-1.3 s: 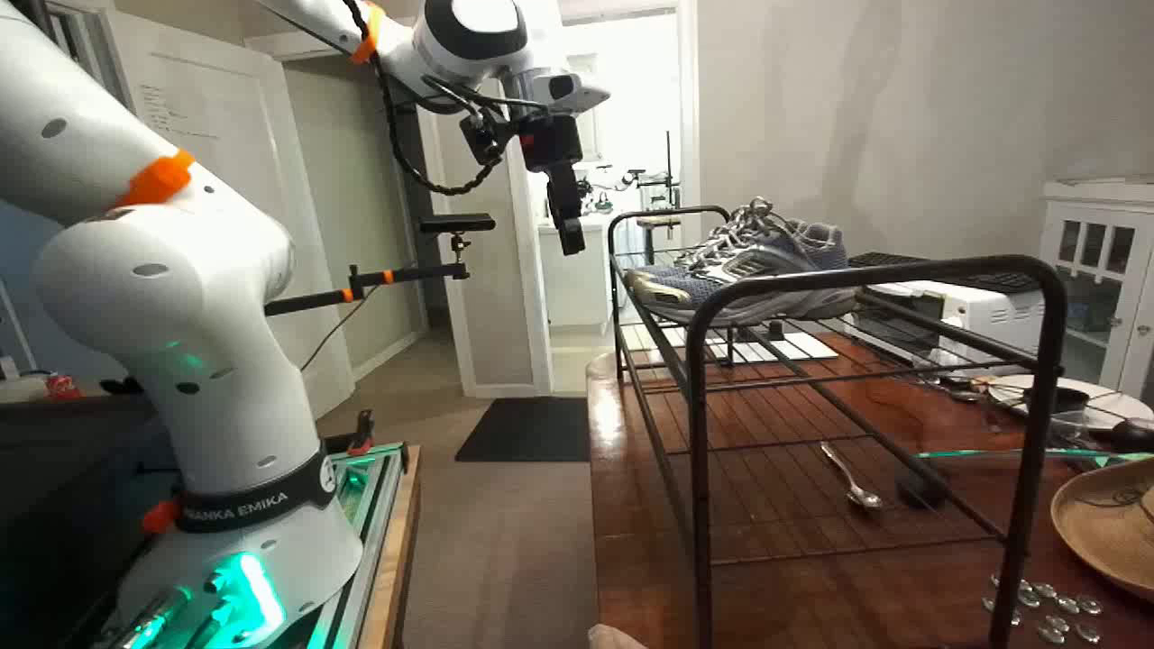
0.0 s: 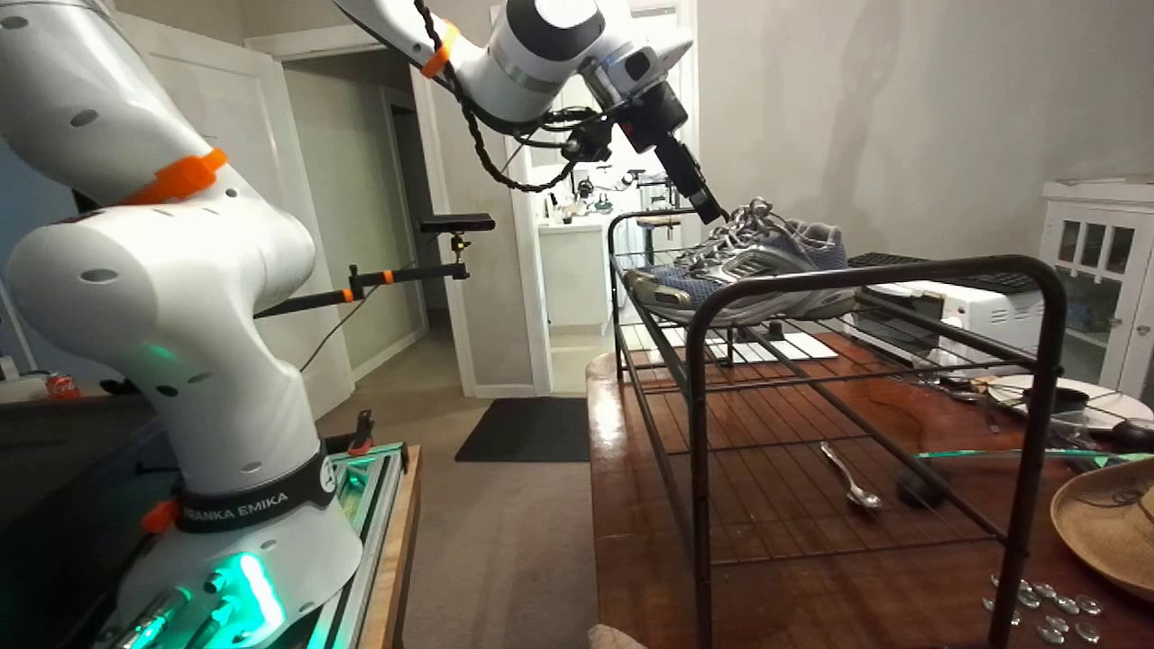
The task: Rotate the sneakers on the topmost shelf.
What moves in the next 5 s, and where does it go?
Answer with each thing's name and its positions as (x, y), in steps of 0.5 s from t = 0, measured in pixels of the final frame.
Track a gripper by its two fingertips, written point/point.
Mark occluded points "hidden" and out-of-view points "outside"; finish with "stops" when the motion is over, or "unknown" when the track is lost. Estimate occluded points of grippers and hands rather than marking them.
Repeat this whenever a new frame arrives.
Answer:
gray and blue sneaker: (754, 276) (754, 276) (754, 276) (754, 276) (754, 276) (754, 276) (754, 276) (756, 275) (759, 271) (776, 260) (787, 261)
gripper: (713, 220)/(711, 214) (758, 210)/(746, 202) (787, 206)/(763, 202) (807, 188)/(777, 191) (828, 214)/(791, 221) (817, 239)/(781, 238) (806, 254)/(783, 252) (796, 253)/(789, 252) (794, 246)/(787, 246) (791, 224)/(781, 224) (784, 226)/(773, 227)

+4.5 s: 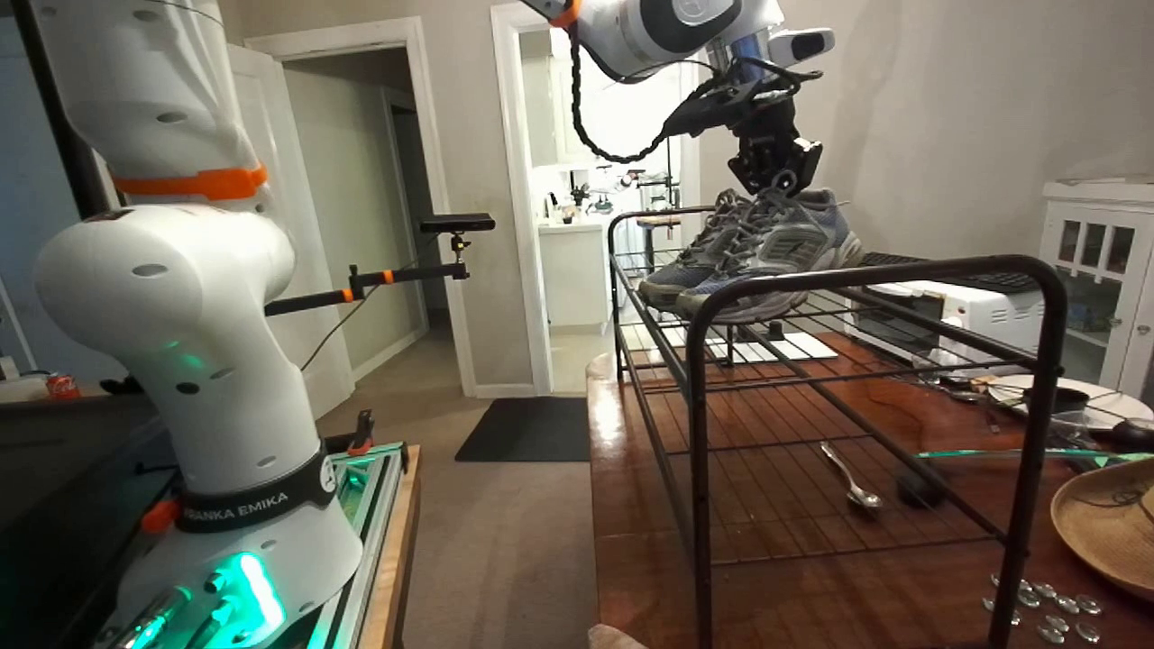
gray and blue sneaker: (777, 260) (788, 261) (787, 263) (785, 262) (782, 261) (775, 261) (767, 262) (760, 264) stops
gray and blue sneaker: (719, 254) (712, 259) (706, 263) (704, 259) (698, 258) (691, 258) (684, 258) (679, 260) stops
gripper: (791, 223)/(781, 223) (784, 227)/(772, 228) (773, 242)/(761, 243) (757, 230)/(746, 231) (753, 227)/(741, 228) (731, 234)/(720, 234) (717, 237)/(707, 237) (703, 240)/(693, 240) (699, 243)/(690, 243) (715, 240)/(682, 243) (728, 215)/(671, 220)

